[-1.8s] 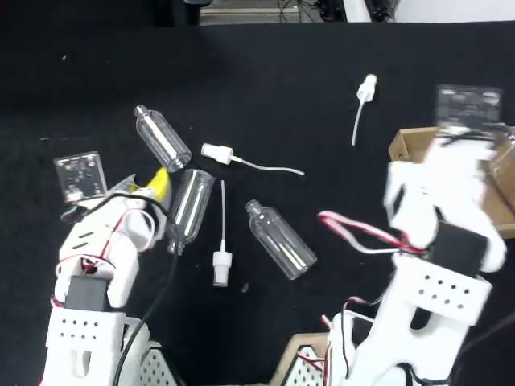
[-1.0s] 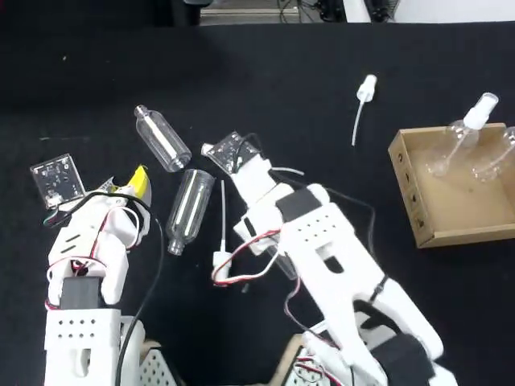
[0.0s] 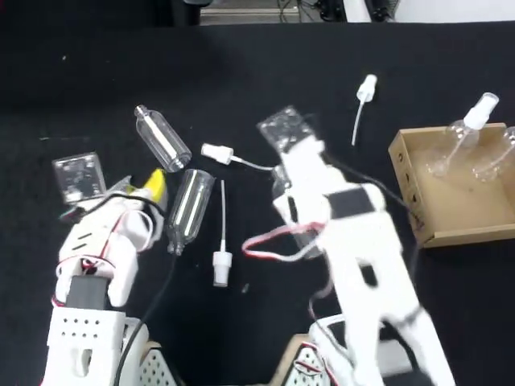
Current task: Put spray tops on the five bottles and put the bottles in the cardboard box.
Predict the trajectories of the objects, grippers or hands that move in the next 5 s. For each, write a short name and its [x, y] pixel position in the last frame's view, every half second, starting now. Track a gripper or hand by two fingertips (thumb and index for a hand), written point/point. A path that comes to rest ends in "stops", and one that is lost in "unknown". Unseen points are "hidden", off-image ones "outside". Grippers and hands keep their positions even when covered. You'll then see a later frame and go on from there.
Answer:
clear plastic bottle: [296, 211] [298, 206] [300, 203] [303, 202] [314, 201] stops
left gripper: [130, 176]/[160, 169] [167, 200]/[194, 197] [200, 221]/[223, 222] [210, 231]/[236, 233] [214, 240]/[241, 243] [214, 241]/[241, 244] [212, 246]/[238, 248] [209, 253]/[234, 256] [210, 254]/[233, 257] [206, 257]/[227, 261] [196, 264]/[216, 269]
right gripper: [278, 201]/[310, 191] [278, 198]/[315, 191] [278, 195]/[319, 191] [281, 194]/[322, 191] [292, 191]/[334, 191] stops

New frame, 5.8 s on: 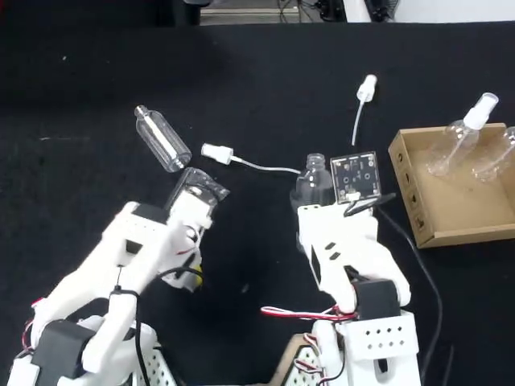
clear plastic bottle: [314, 201] [313, 202] [311, 203] [311, 203] [311, 203] [311, 203] [311, 203] [304, 210] [297, 219] [299, 220] [304, 215]
white spray top: hidden hidden [200, 250] [200, 250] [200, 250] [196, 266] [195, 271] [192, 273] [189, 274] [189, 275] [182, 278]
cardboard box: [459, 185] [459, 185] [459, 185] [459, 185] [459, 185] [459, 185] [457, 179] [391, 145] [315, 109] [273, 91] [263, 83]
clear plastic bottle: [452, 148] [452, 148] [452, 148] [452, 148] [452, 148] [452, 148] [449, 142] [379, 108] [299, 73] [256, 59] [246, 55]
clear plastic bottle: [497, 154] [497, 154] [497, 154] [497, 154] [497, 154] [497, 154] [497, 149] [430, 114] [350, 79] [305, 62] [289, 59]
white spray top: [473, 124] [473, 124] [473, 124] [473, 124] [473, 124] [472, 124] [465, 116] [389, 79] [302, 42] [258, 30] [248, 26]
white spray top: [513, 143] [513, 143] [513, 143] [513, 143] [513, 143] [513, 143] [513, 132] [443, 89] [360, 46] [309, 32] [287, 35]
left gripper: [180, 276]/[197, 282] [165, 255]/[178, 261] [150, 234]/[159, 239] [160, 236]/[162, 246] [169, 238]/[164, 253] [177, 240]/[168, 250] [181, 240]/[169, 249] [177, 242]/[179, 243] [173, 244]/[190, 237] [172, 245]/[191, 237] [169, 246]/[186, 241]
right gripper: [292, 191]/[334, 191] [291, 191]/[333, 191] [291, 192]/[332, 191] [291, 192]/[332, 191] [291, 192]/[332, 191] [291, 192]/[332, 191] [291, 192]/[332, 191] [282, 202]/[323, 199] [275, 213]/[315, 206] [278, 214]/[318, 208] [282, 207]/[323, 203]
hand on the left: outside outside outside outside [344, 117]/[372, 121] [393, 155]/[412, 156] [395, 157]/[406, 155] [323, 120]/[333, 120] [243, 84]/[252, 83] [209, 72]/[216, 69] [203, 65]/[210, 62]

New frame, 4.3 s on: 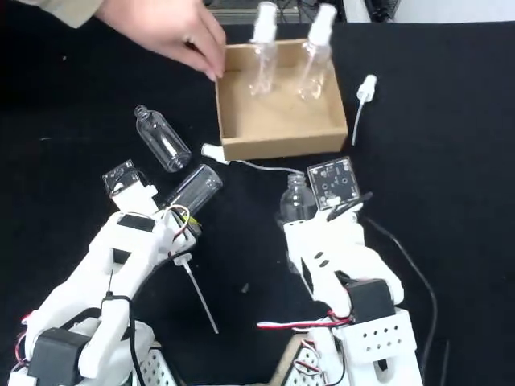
clear plastic bottle: [299, 220] [299, 220] [311, 207] [311, 203] [311, 203] [299, 204] [286, 204] [274, 204] [273, 199] [273, 198] [275, 195]
clear plastic bottle: [190, 199] [190, 199] [190, 199] [190, 199] [192, 205] [191, 206] stops
white spray top: [190, 274] [187, 276] [175, 282] [173, 261] [173, 249] [197, 200] [220, 152] [244, 103] [249, 95] [251, 95] [256, 102]
white spray top: [239, 159] [239, 159] [239, 159] [238, 170] stops
cardboard box: [279, 99] [264, 79] [262, 90] [260, 109] [260, 113] stops
clear plastic bottle: [262, 67] [246, 48] [245, 65] [238, 84] [241, 98] [248, 92] [255, 85] [262, 79] [241, 55] hidden hidden
clear plastic bottle: [314, 71] [292, 49] [283, 75] [272, 113] [272, 121] [272, 121] [272, 121] [272, 121] [263, 106] stops
white spray top: [264, 37] [250, 20] [245, 35] [249, 51] [264, 60] [272, 57] [280, 53] [288, 50] [270, 26] hidden hidden
white spray top: [319, 39] [295, 22] [275, 55] [241, 131] [241, 136] [241, 136] [241, 136] [241, 136] [235, 134] hidden hidden
left gripper: [172, 244]/[192, 236] [172, 245]/[190, 238] [164, 248]/[180, 244] [162, 216]/[178, 211] [162, 198]/[176, 195] [183, 149]/[199, 147] [205, 99]/[221, 99] [226, 50]/[244, 51] [237, 37]/[257, 39] [241, 40]/[260, 42] [246, 49]/[269, 52]
right gripper: [278, 214]/[318, 208] [278, 214]/[318, 208] [290, 197]/[331, 195] [291, 193]/[332, 192] [291, 193]/[332, 192] [276, 195]/[318, 189] [262, 197]/[304, 186] [248, 199]/[290, 183] [247, 195]/[289, 177] [248, 193]/[289, 175] [249, 190]/[290, 172]
hand on the left: [213, 79]/[221, 76] [202, 62]/[209, 59] [204, 71]/[212, 68] [202, 88]/[211, 84] [272, 61]/[299, 11] [265, 66]/[290, 39] [258, 71]/[281, 66] [251, 76]/[271, 94] [224, 55]/[264, 50] [217, 60]/[264, 47] [210, 65]/[262, 47]

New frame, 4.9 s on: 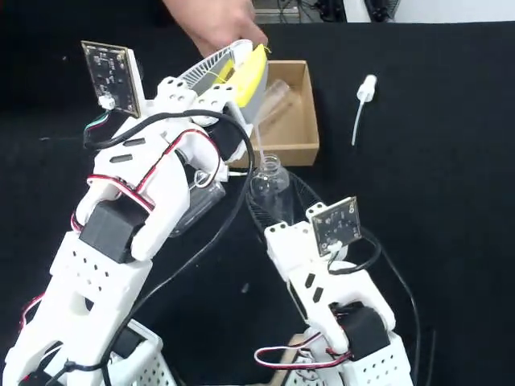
clear plastic bottle: [274, 196] [279, 191] [284, 186] [299, 174] [344, 153] [353, 142] [356, 130] [340, 114] [330, 106] [329, 100] [322, 101]
white spray top: [253, 96] [268, 126] [283, 163] [302, 141] [351, 114] [360, 103] [366, 91] [352, 82] [336, 74] [334, 68] [325, 69]
clear plastic bottle: hidden hidden [224, 85] [230, 99] [228, 101] [229, 93] [230, 87] [237, 92] [261, 105] [270, 109] hidden
clear plastic bottle: [263, 106] [262, 105] [263, 107] [272, 115] [271, 115] [265, 109] [263, 106] [273, 116] [270, 125] [270, 125] [231, 106]
white spray top: hidden hidden [228, 49] [236, 61] [230, 61] [226, 53] [214, 47] [175, 50] hidden hidden [145, 44]
white spray top: hidden hidden hidden hidden [241, 139] [237, 134] [236, 131] [243, 139] [241, 141] [241, 141] [218, 129]
left gripper: [244, 42]/[263, 44] [256, 76]/[290, 81] [250, 95]/[297, 103] [202, 106]/[253, 110] [134, 137]/[184, 133] [115, 156]/[158, 146] [100, 174]/[136, 159] [98, 184]/[133, 168] stops
right gripper: [248, 191]/[290, 173] [255, 185]/[294, 167] [260, 179]/[300, 161] [273, 166]/[328, 149] [316, 136]/[375, 128] [325, 125]/[383, 119] [330, 113]/[385, 109] [317, 101]/[368, 97] [307, 96]/[349, 94] [305, 91]/[348, 88] [296, 92]/[339, 88]
hand on the left: [212, 64]/[265, 45] [206, 67]/[253, 57] [205, 76]/[251, 69] [216, 81]/[257, 84] [210, 84]/[247, 90] [212, 72]/[246, 80] [219, 66]/[250, 76] [241, 88]/[271, 97] [245, 118]/[283, 133] [249, 121]/[275, 137] [212, 92]/[241, 114]

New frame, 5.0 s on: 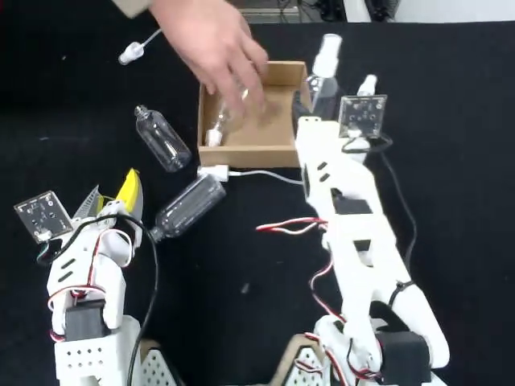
clear plastic bottle: [322, 101] [293, 109] [298, 88] [302, 87] [301, 91] [297, 93] [298, 90] [297, 90] [296, 93] [296, 96] [294, 102]
white spray top: [325, 69] [296, 79] [302, 57] [306, 60] [304, 65] [300, 67] [301, 64] [301, 64] [300, 67] [300, 71] [296, 81]
clear plastic bottle: [231, 106] [250, 105] [166, 63] hidden hidden hidden hidden hidden hidden hidden hidden
white spray top: [145, 44] [170, 51] [170, 46] stops
white spray top: [218, 129] [227, 130] [145, 189] [127, 202] [87, 181] [34, 151] hidden hidden hidden hidden hidden
right gripper: [296, 92]/[339, 88] [273, 101]/[312, 94] [277, 76]/[318, 72] [282, 76]/[321, 73] [281, 81]/[319, 78] [278, 82]/[316, 79] [278, 78]/[316, 75] [278, 78]/[316, 75] [276, 82]/[315, 78] [275, 83]/[315, 79] [273, 85]/[313, 80]
hand on the left: [212, 92]/[241, 114] [232, 111]/[253, 121] [136, 64]/[166, 69] outside outside [47, 188]/[37, 163] outside outside outside outside outside
hand on the right: outside outside outside [310, 384]/[306, 359] [299, 377]/[299, 354] [283, 370]/[289, 349] [280, 379]/[284, 359] [280, 384]/[279, 368] [279, 384]/[274, 375] stops

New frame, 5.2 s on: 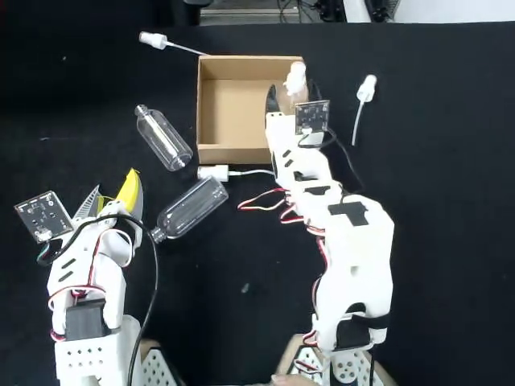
clear plastic bottle: [192, 209] [192, 209] [192, 209] [192, 209] [192, 209] [192, 209] [192, 209] [192, 209] [192, 209] [192, 210] [205, 210]
clear plastic bottle: hidden hidden [208, 58] [225, 75] stops
white spray top: [171, 45] hidden hidden hidden hidden [164, 47] [146, 55] hidden hidden hidden hidden
white spray top: hidden hidden [204, 25] [223, 48] stops
left gripper: [98, 184]/[133, 168] [98, 184]/[133, 168] [98, 184]/[133, 168] [98, 184]/[133, 168] [98, 184]/[133, 168] [98, 184]/[133, 168] [78, 189]/[111, 169] [28, 214]/[55, 185] [0, 241]/[21, 206] [0, 243]/[17, 208] [0, 244]/[16, 209]
right gripper: [272, 85]/[312, 80] [272, 82]/[313, 76] [274, 80]/[316, 74] [279, 80]/[322, 73] [287, 81]/[333, 75] [301, 92]/[350, 86] [279, 140]/[323, 128] [215, 198]/[234, 172] [193, 223]/[185, 193] [198, 225]/[182, 198] [209, 223]/[198, 197]
hand on the left: outside outside [200, 32]/[229, 19] [215, 37]/[255, 32] [182, 31]/[218, 17] [137, 38]/[144, 23] [141, 31]/[155, 23] outside outside outside outside

